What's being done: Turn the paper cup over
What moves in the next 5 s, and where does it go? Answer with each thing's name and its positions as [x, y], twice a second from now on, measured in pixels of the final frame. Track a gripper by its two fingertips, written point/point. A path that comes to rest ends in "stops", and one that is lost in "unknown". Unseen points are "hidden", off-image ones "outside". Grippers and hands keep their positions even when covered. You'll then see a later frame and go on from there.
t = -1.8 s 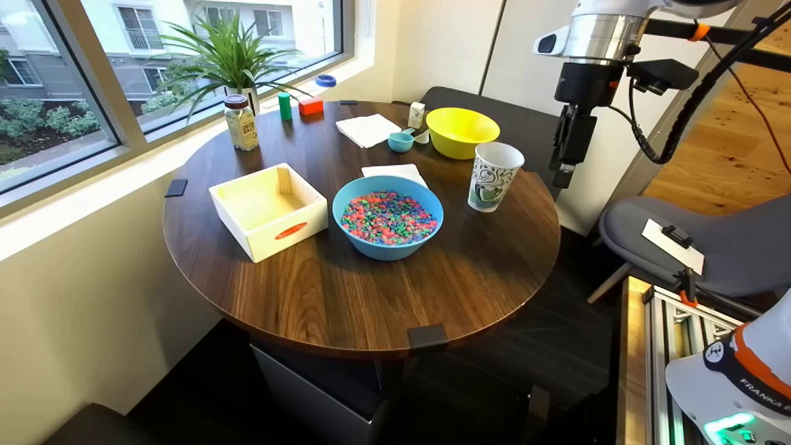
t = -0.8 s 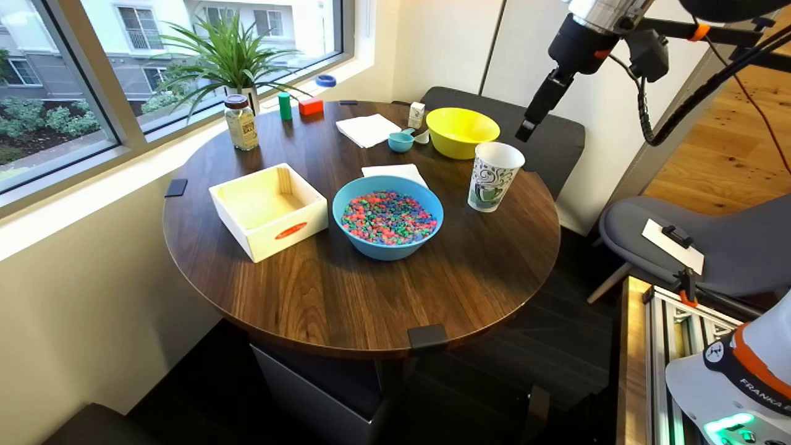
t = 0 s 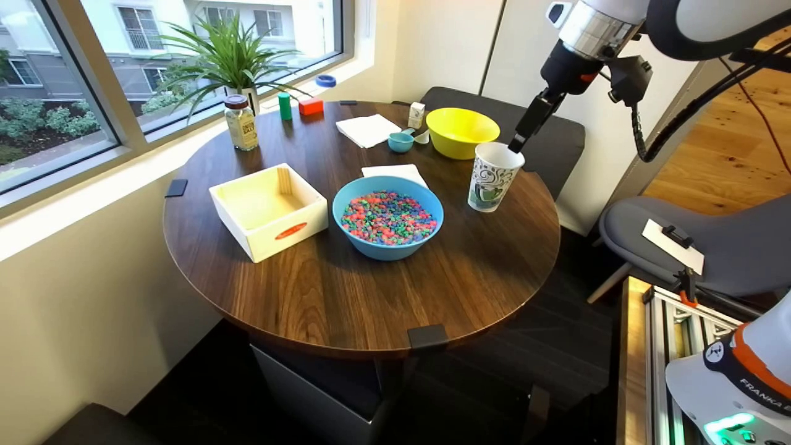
patterned white paper cup: [493, 177] [493, 177] [495, 174] [498, 166] [501, 159] [502, 159] [500, 163] [495, 176] [490, 185] stops
gripper: [530, 132]/[514, 150] [523, 142]/[507, 158] [511, 151]/[504, 157] [506, 147]/[505, 147] [507, 135]/[506, 136] [506, 133]/[506, 135] [501, 143]/[500, 145] [496, 142]/[492, 161] [499, 128]/[488, 168] [497, 141]/[479, 174] [500, 141]/[473, 160]

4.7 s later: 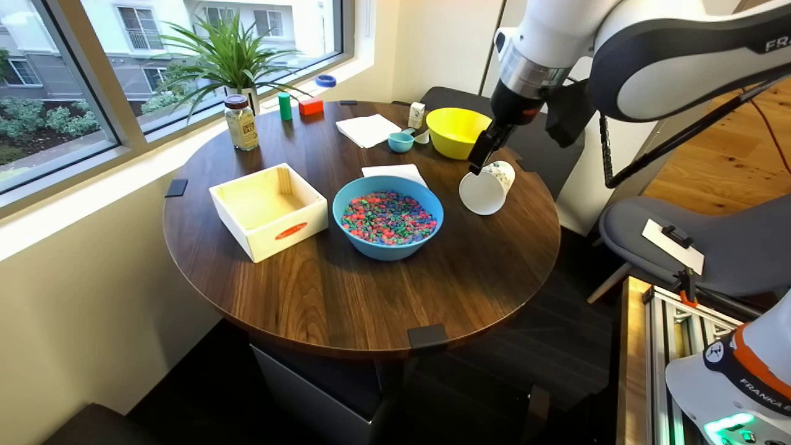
gripper: [497, 144]/[474, 170] [509, 136]/[479, 151] [523, 134]/[489, 144] [525, 139]/[488, 141] [533, 148]/[492, 141] [530, 163]/[489, 153] [529, 171]/[489, 160] [527, 179]/[486, 167] [525, 179]/[485, 167] [520, 180]/[481, 168] [511, 183]/[472, 171]

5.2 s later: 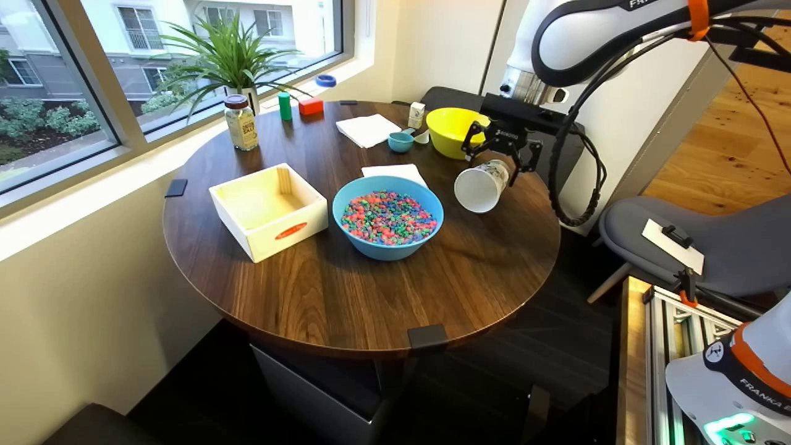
patterned white paper cup: [481, 187] [480, 184] [483, 177] [495, 168] [503, 160] [501, 154] [492, 148] [486, 151] [480, 156] [478, 162] [475, 166]
gripper: [509, 185]/[471, 173] [499, 183]/[472, 175] [500, 171]/[473, 165] [513, 155]/[483, 154] [525, 138]/[494, 141] [518, 132]/[487, 138] [504, 125]/[474, 131] [494, 130]/[464, 134] [491, 128]/[462, 132] [488, 133]/[459, 138] [493, 135]/[449, 142]

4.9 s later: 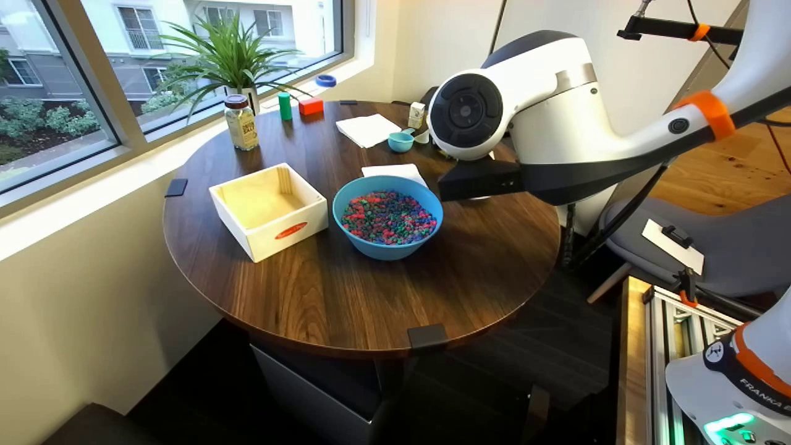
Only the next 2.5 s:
gripper: [491, 135]/[452, 142] [492, 133]/[447, 141] [493, 123]/[448, 128] [503, 100]/[456, 98] [504, 103]/[459, 91] [526, 113]/[481, 101]

